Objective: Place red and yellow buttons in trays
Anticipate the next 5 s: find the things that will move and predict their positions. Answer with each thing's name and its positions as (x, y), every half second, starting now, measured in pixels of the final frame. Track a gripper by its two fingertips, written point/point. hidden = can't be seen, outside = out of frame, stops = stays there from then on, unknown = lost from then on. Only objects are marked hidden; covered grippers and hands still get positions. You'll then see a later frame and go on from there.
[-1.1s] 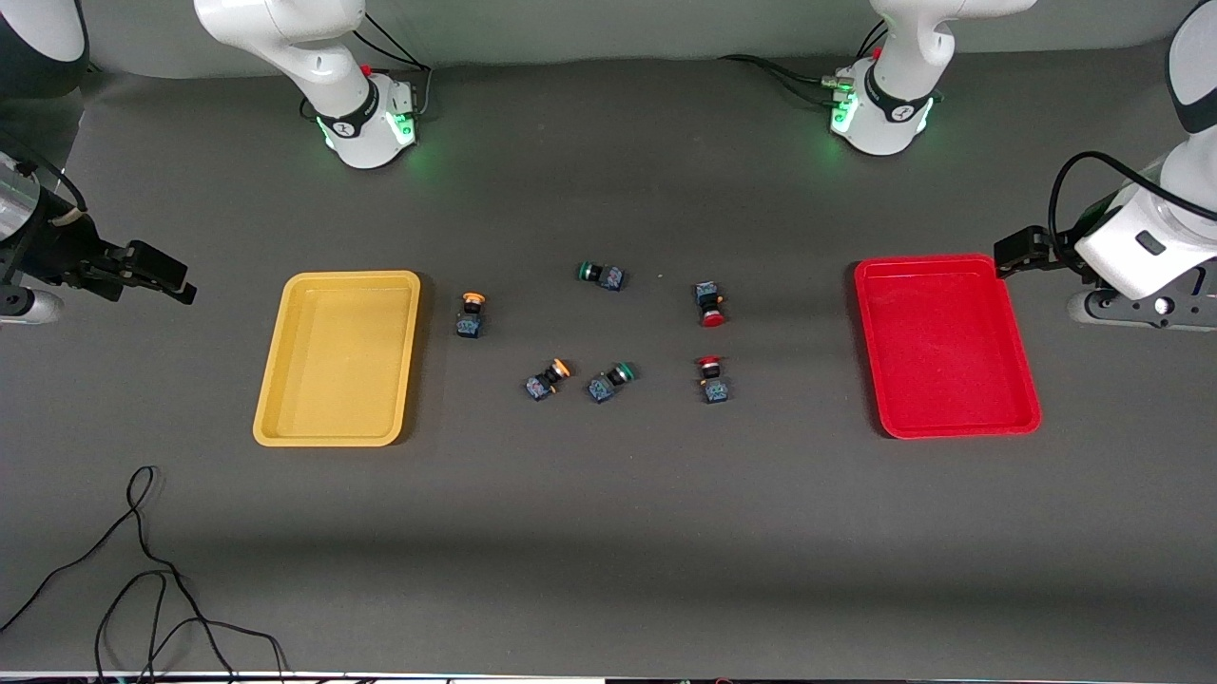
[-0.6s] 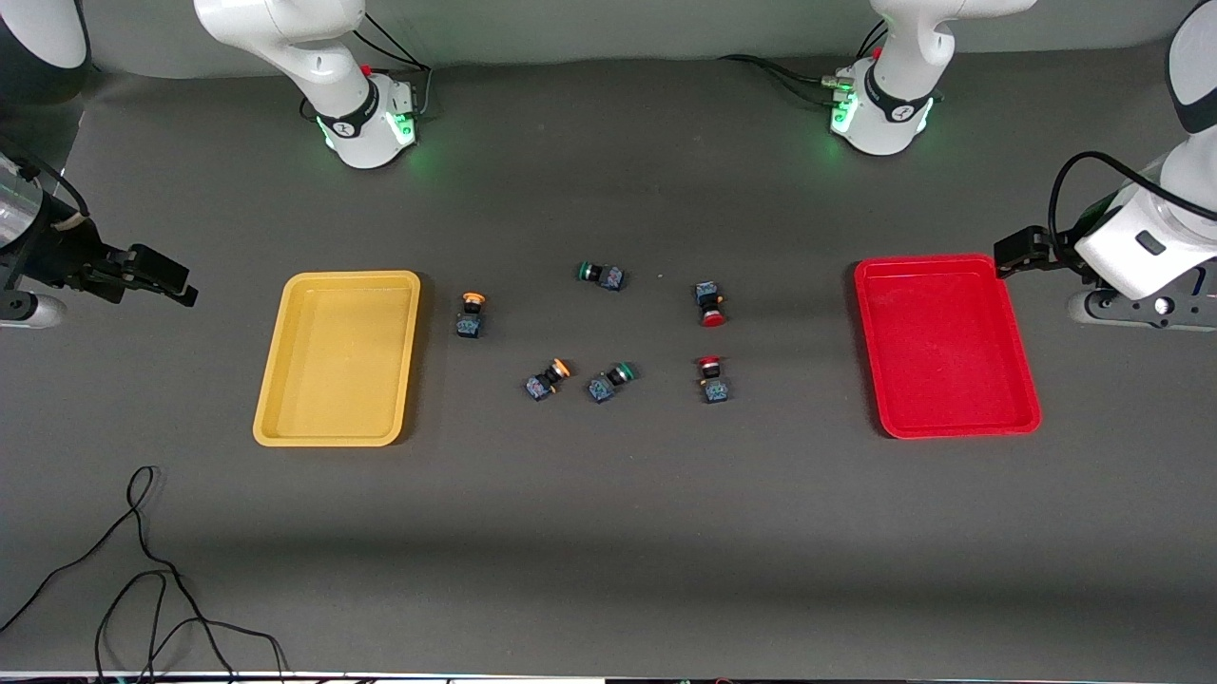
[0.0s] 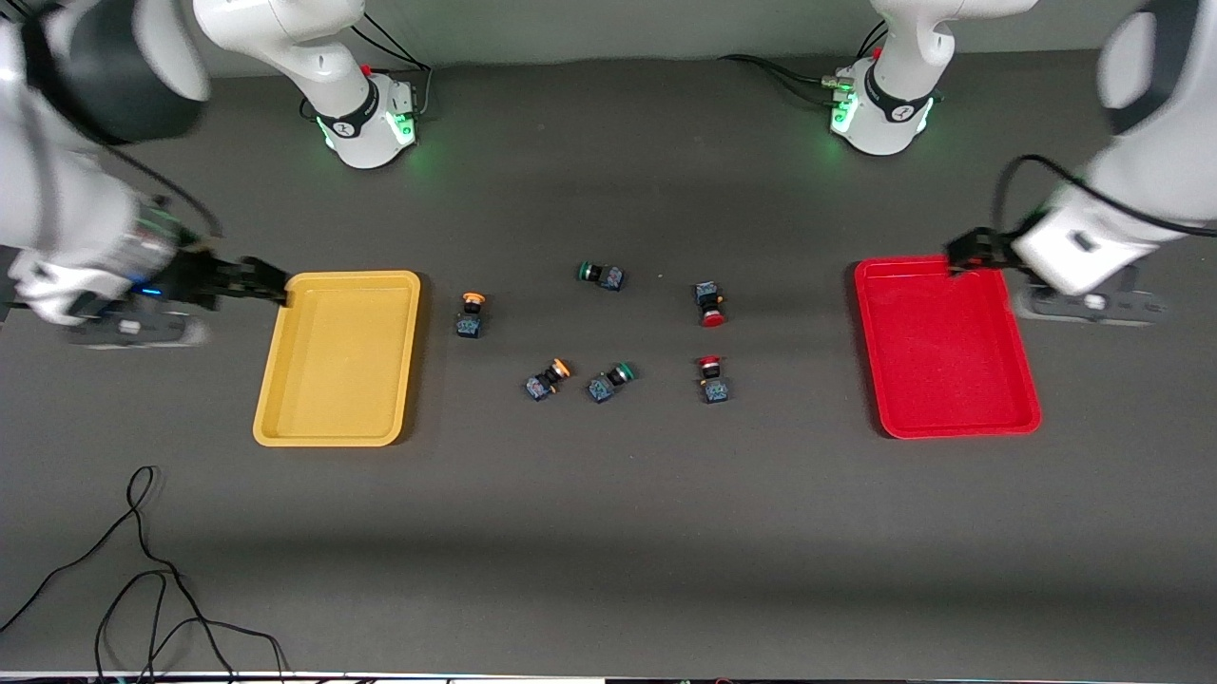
yellow-capped button: (470, 315) (470, 315) (470, 315) (468, 315) (461, 314) (434, 314) (349, 317) (361, 336) stops
red-capped button: (709, 302) (709, 302) (709, 302) (709, 302) hidden hidden hidden (919, 291) (942, 337) (915, 355) (915, 355)
robot's left gripper: (956, 273)/(1030, 277) (765, 251)/(833, 248) (705, 262)/(763, 257) (683, 302)/(732, 298) (684, 315)/(728, 311) (697, 318)/(714, 317) (739, 298)/(759, 295) (944, 307)/(967, 305) (928, 356)/(946, 355) (906, 363)/(948, 362) (950, 340)/(1012, 338)
robot's right gripper: (215, 304)/(282, 301) (336, 320)/(394, 318) (406, 320)/(455, 317) (443, 327)/(489, 325) (458, 329)/(479, 329) (417, 330)/(438, 331) (327, 329)/(348, 329) (316, 338)/(364, 339) (378, 373)/(427, 376) (497, 378)/(544, 395) (509, 383)/(553, 400)

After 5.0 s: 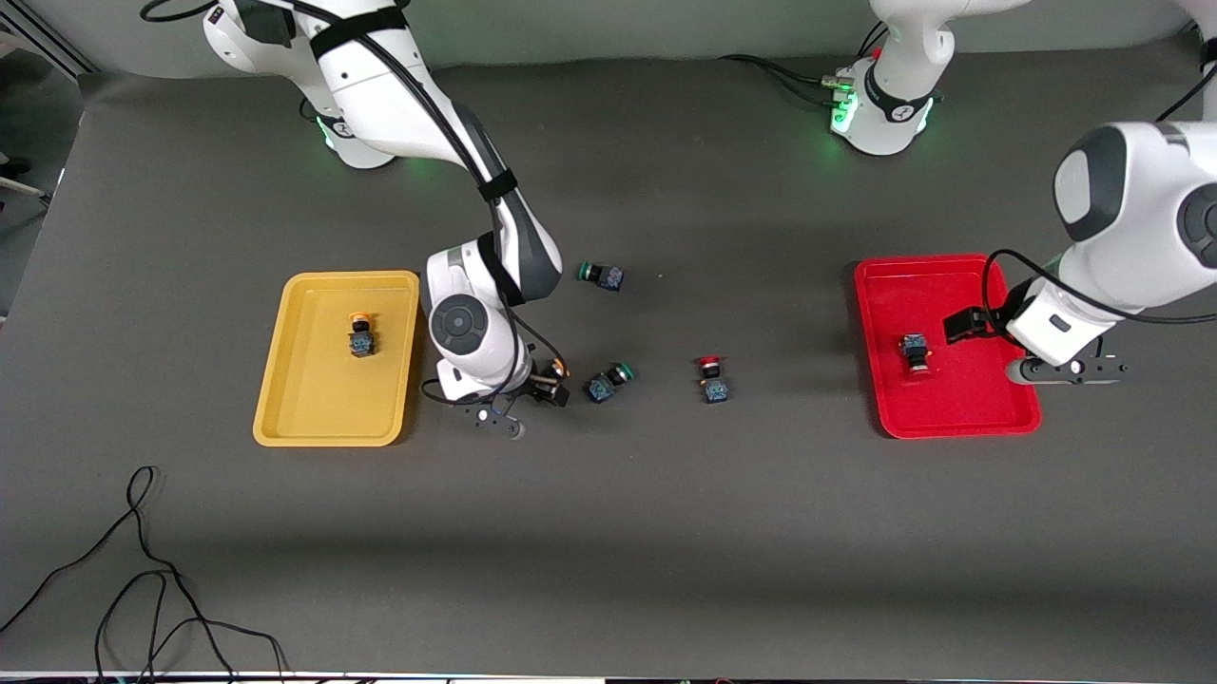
yellow-capped button: (548, 378) (548, 378) (542, 379) (486, 380) (376, 380) (313, 391) stops
red-capped button: (713, 380) (713, 380) (713, 380) hidden hidden hidden hidden (1006, 366) (982, 363) stops
robot's left gripper: (949, 339)/(1011, 338) (796, 339)/(856, 333) (699, 360)/(751, 352) (692, 374)/(735, 366) (703, 378)/(720, 375) (741, 371)/(760, 367) (957, 354)/(978, 352) (994, 357)/(1013, 357) (973, 349)/(1016, 350) (1032, 325)/(1097, 325) (1059, 296)/(1134, 300)
robot's right gripper: (510, 383)/(555, 400) (523, 377)/(564, 392) (532, 384)/(554, 392) (466, 390)/(491, 397) (360, 382)/(385, 385) (295, 392)/(320, 390) (280, 397)/(329, 392) (232, 396)/(283, 389) (174, 359)/(228, 354) (150, 306)/(213, 299) (119, 256)/(187, 249)

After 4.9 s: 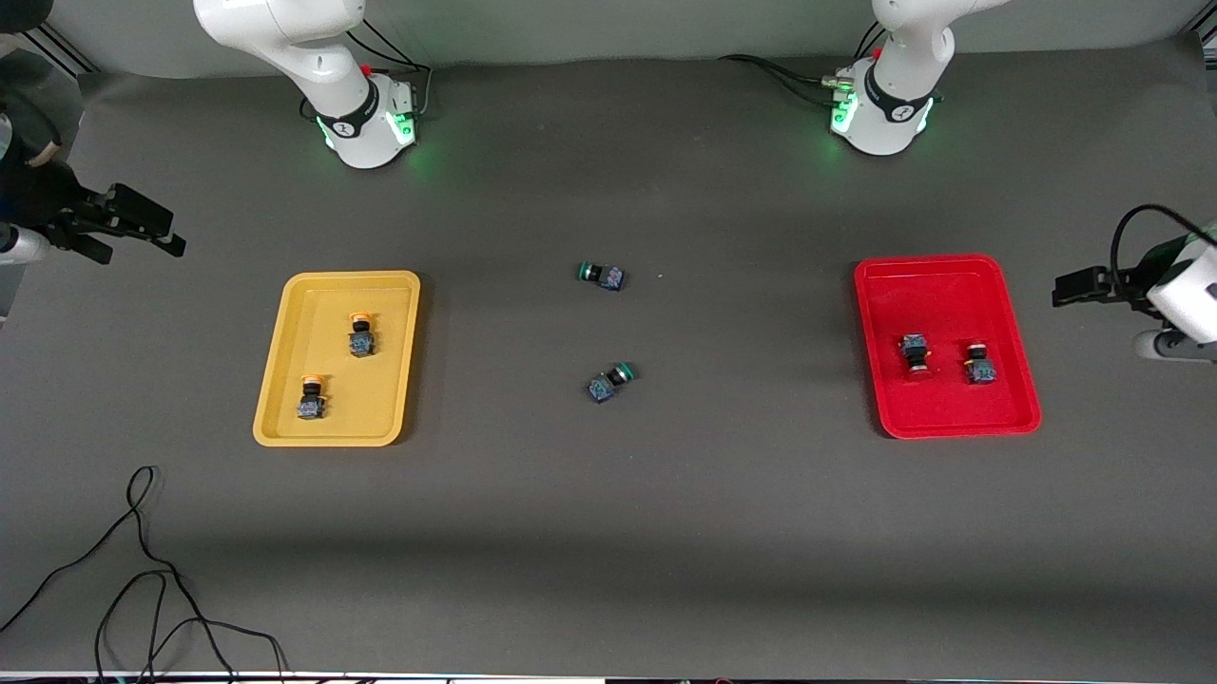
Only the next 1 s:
robot's left gripper: (1058, 300)/(1131, 303) (1020, 280)/(1098, 289) (1010, 267)/(1090, 276)

